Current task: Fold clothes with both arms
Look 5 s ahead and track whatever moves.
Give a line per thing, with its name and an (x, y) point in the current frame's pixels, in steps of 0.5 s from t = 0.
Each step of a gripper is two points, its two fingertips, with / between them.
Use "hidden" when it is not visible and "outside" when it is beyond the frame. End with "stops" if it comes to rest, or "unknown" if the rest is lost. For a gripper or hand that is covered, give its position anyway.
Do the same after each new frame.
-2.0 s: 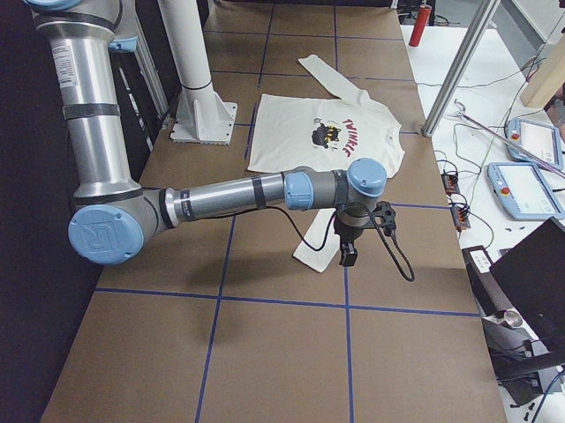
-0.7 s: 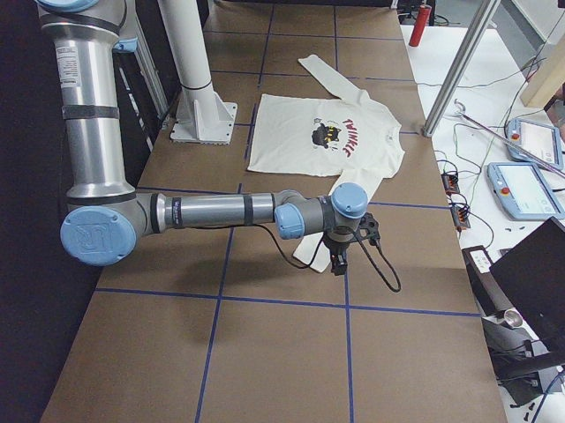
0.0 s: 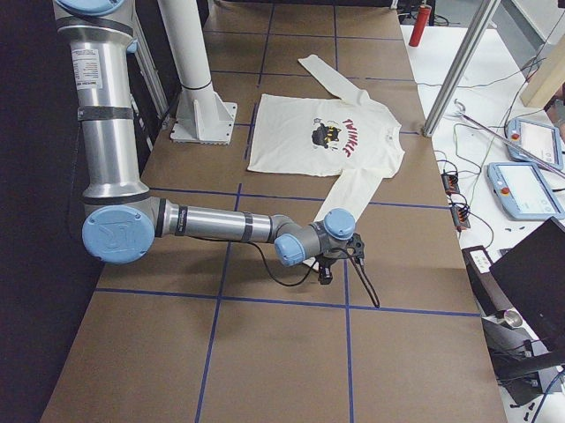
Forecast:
robot's left gripper: outside outside outside outside outside outside outside (328, 20)/(324, 25) (322, 45)/(320, 52) (319, 52)/(318, 58) (316, 53)/(315, 58)
robot's right gripper: (318, 256)/(322, 279) (322, 259)/(324, 277) (319, 264)/(319, 265) (339, 214)/(339, 214) (353, 129)/(353, 129) (341, 87)/(341, 88) (328, 77)/(328, 80) (337, 62)/(332, 79) (357, 92)/(349, 111) (356, 104)/(351, 124) (355, 104)/(350, 124)

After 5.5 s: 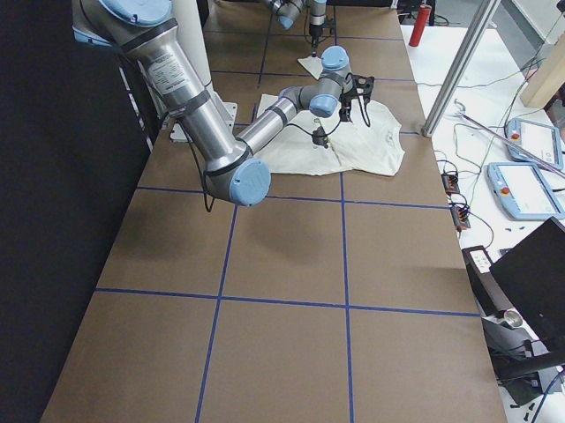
robot's left gripper: (314, 56)/(314, 58) (312, 54)/(312, 55) (322, 58)/(322, 58) (336, 102)/(336, 102) (328, 136)/(328, 137) (334, 148)/(335, 149) (337, 130)/(340, 133) (344, 91)/(346, 93) (344, 76)/(345, 78) stops
robot's right gripper: (354, 99)/(349, 120) (356, 95)/(351, 116) (361, 107)/(356, 131) (358, 129)/(353, 154) (353, 132)/(348, 157) (353, 130)/(348, 156) (341, 131)/(334, 155) (300, 134)/(292, 153) (271, 145)/(262, 160) (258, 155)/(248, 168) (256, 162)/(247, 173)

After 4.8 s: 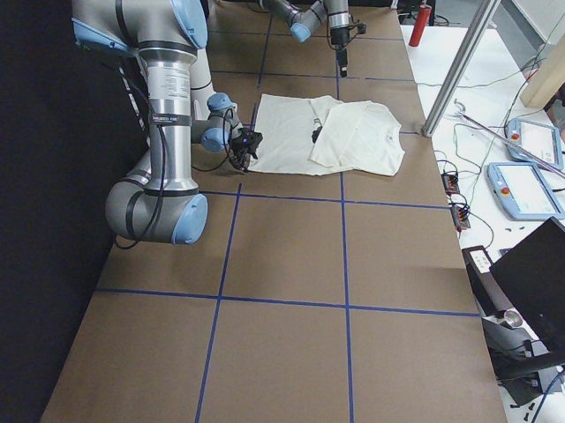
robot's left gripper: (343, 76)/(345, 78) (343, 77)/(345, 78) (341, 75)/(343, 76) (313, 82)/(315, 85) (279, 90)/(282, 95) (268, 92)/(270, 98) (266, 92)/(268, 98) (264, 92)/(266, 98) (262, 93)/(264, 99) stops
robot's right gripper: (256, 160)/(247, 172) (255, 165)/(249, 172) (251, 167)/(251, 167) (253, 163)/(253, 163) stops

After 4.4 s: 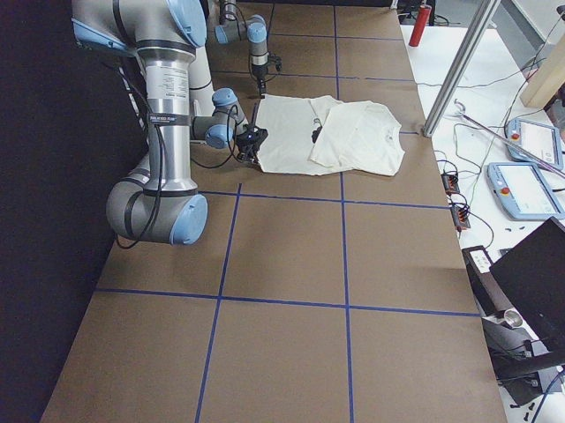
cream long-sleeve shirt: (327, 137) (323, 134) (320, 132) (317, 130) (325, 130) (335, 131) (344, 132) (347, 132) stops
robot's left gripper: (262, 95)/(263, 99) (262, 97)/(262, 97) (258, 84)/(258, 84) (250, 84)/(250, 84) (288, 78)/(288, 78) (323, 82)/(323, 82) (350, 89)/(350, 89) (358, 86)/(358, 87) (365, 80)/(365, 80) (366, 82)/(366, 82) (364, 84)/(364, 85)
robot's right gripper: (257, 162)/(257, 163) (257, 163)/(257, 163) (253, 158)/(253, 159) (246, 149)/(246, 149) (279, 143)/(279, 144) (328, 150)/(328, 151) (356, 158)/(356, 159) (369, 162)/(369, 162) (374, 162)/(374, 163) (374, 163)/(374, 164) (378, 159)/(377, 159)

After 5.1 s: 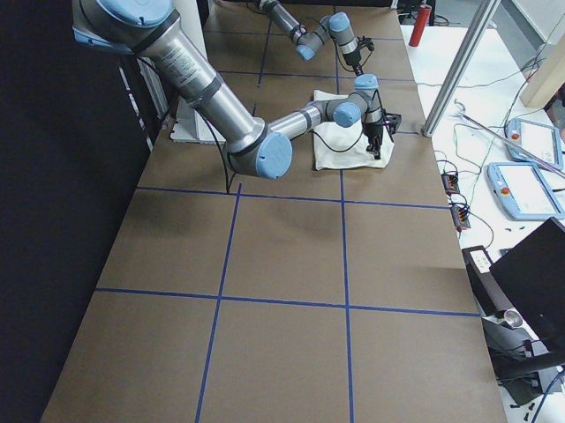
cream long-sleeve shirt: (351, 131) (352, 132) (352, 132) (352, 132) (352, 132) (352, 132) (351, 133) (348, 133) (339, 135) (313, 144) (300, 146)
robot's left gripper: (364, 85)/(364, 85) (363, 86)/(363, 87) (363, 86)/(364, 87) (363, 86)/(364, 87) (363, 85)/(363, 87) (363, 85)/(363, 87) (363, 85)/(364, 87) (362, 86)/(363, 88) (361, 88)/(361, 90) (358, 90)/(358, 92) (341, 95)/(342, 96)
robot's right gripper: (378, 159)/(378, 159) (382, 163)/(381, 163) (386, 159)/(383, 166) (367, 151)/(361, 167) (339, 153)/(331, 169) (333, 162)/(327, 174) (326, 167)/(325, 167) (316, 163)/(316, 163) (294, 157)/(294, 157) (254, 151)/(254, 151) (224, 146)/(223, 147)

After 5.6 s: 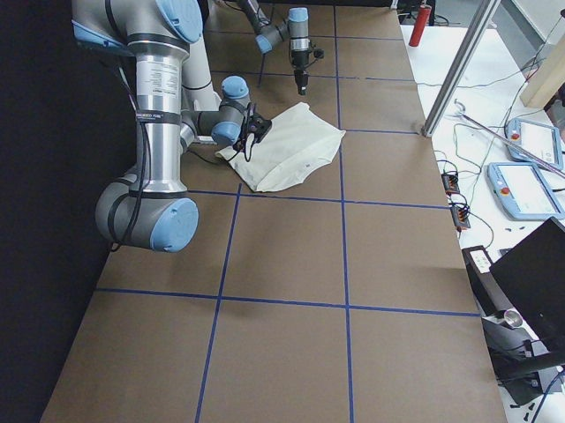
cream long-sleeve shirt: (284, 149) (284, 149) (285, 148) (290, 146) (314, 134) (327, 128) stops
robot's left gripper: (302, 95)/(304, 96) (294, 104)/(297, 106) (297, 106)/(299, 108) (306, 104)/(307, 104) (343, 98)/(343, 98) (378, 98)/(379, 98) (359, 86)/(362, 87) (356, 84)/(358, 85) stops
robot's right gripper: (255, 137)/(244, 151) (273, 131)/(260, 148) (275, 131)/(262, 149) (274, 131)/(262, 148) (278, 128)/(266, 146) (287, 120)/(276, 139) (287, 125)/(279, 141) (287, 131)/(284, 144) (288, 143)/(289, 156) (288, 138)/(285, 151) (286, 134)/(278, 145)

